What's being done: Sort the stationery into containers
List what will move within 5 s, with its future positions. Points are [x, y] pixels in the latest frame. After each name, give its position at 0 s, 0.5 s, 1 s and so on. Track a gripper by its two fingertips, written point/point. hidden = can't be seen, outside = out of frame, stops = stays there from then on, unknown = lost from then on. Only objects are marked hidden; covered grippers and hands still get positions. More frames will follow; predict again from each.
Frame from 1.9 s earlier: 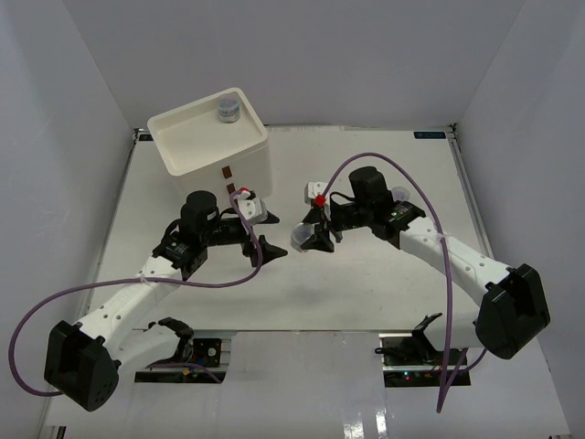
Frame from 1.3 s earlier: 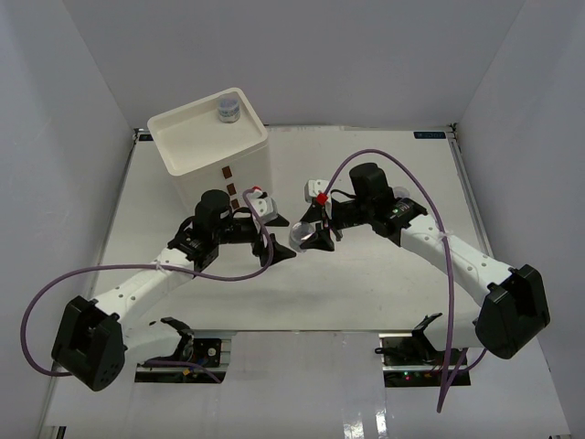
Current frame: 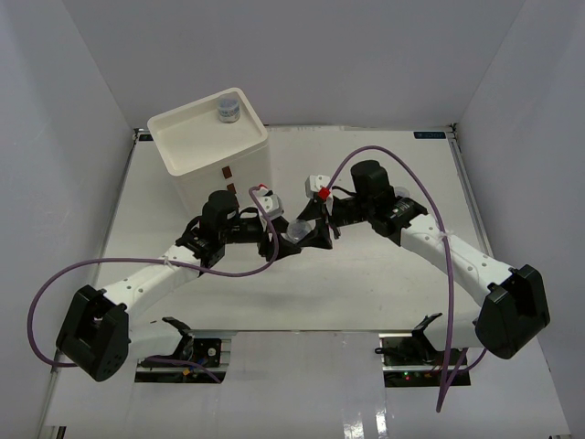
clear jar of paper clips: [299, 231] [298, 236] [283, 198] [225, 133] hidden hidden [205, 123] stops
robot's left gripper: [297, 232]/[301, 250] [296, 236]/[300, 254] [287, 218]/[297, 233] [214, 137]/[236, 140] [194, 136]/[215, 135] [195, 126]/[219, 126] [191, 125]/[221, 126] [221, 156]/[247, 169] [252, 206]/[271, 225] stops
robot's right gripper: [296, 243]/[295, 221] [300, 246]/[301, 214] [326, 233]/[340, 205] [338, 241]/[358, 217] [338, 249]/[357, 226] [338, 250]/[358, 226] [342, 243]/[364, 223] [377, 220]/[407, 216] [387, 187]/[416, 184] [385, 191]/[412, 187] [386, 192]/[409, 189]

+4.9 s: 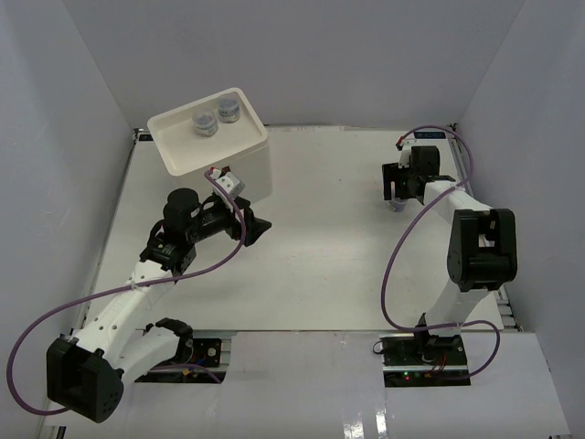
clear jar of paper clips: [399, 198] [399, 198] [397, 198] [395, 199] [369, 192] [329, 214] [324, 224] [327, 229] [327, 233] [322, 236] [312, 233]
robot's left gripper: [252, 203]/[271, 223] [252, 203]/[271, 223] [252, 203]/[271, 223] [253, 204]/[272, 224] [262, 210]/[279, 231] [296, 230]/[308, 258] [312, 224]/[326, 252] [317, 223]/[330, 249] [323, 231]/[332, 252] [317, 234]/[327, 255] [304, 230]/[318, 248]
robot's right gripper: [386, 192]/[409, 189] [387, 193]/[411, 190] [387, 195]/[409, 192] [389, 195]/[407, 193] [359, 189]/[375, 180] [318, 221]/[326, 202] [321, 232]/[327, 211] [322, 240]/[327, 219] [322, 242]/[327, 221] [321, 246]/[326, 220] [328, 238]/[342, 208]

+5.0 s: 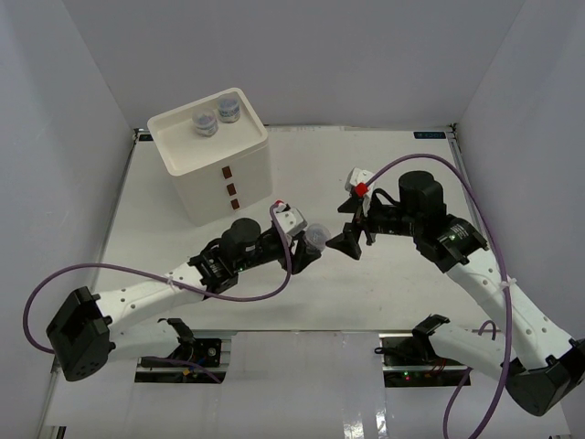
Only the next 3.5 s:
clear jar of paper clips: [315, 238] [246, 175] hidden hidden hidden [187, 137] stops
robot's left gripper: [308, 234]/[321, 253] [232, 173]/[256, 177] [171, 144]/[196, 140] [175, 143]/[198, 140] [172, 139]/[202, 135] [160, 138]/[195, 135] [146, 210]/[182, 207] [154, 230]/[188, 225]
robot's right gripper: [326, 241]/[337, 210] [342, 238]/[363, 216] [342, 248]/[362, 225] [343, 249]/[362, 225] [343, 248]/[363, 225] [360, 234]/[387, 216] [404, 225]/[439, 221] [404, 234]/[438, 231]

